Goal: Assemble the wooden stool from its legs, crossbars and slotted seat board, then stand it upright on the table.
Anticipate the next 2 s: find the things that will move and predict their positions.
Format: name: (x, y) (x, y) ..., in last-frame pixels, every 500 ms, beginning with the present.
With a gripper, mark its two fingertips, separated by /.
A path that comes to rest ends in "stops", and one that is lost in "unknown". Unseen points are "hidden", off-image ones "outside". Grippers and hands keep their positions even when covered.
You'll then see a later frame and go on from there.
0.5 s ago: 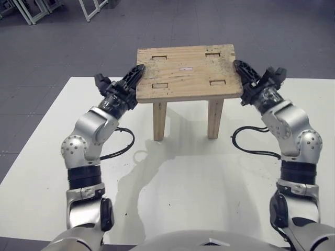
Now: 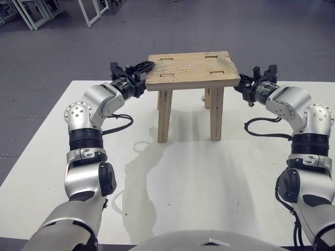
left gripper: (154, 63)/(152, 79) outside (141, 11)/(160, 9) (125, 50)/(144, 49) (113, 117)/(131, 116)
right gripper: (227, 84)/(233, 73) outside (211, 24)/(223, 24) (235, 57)/(247, 58) (261, 104)/(273, 102)

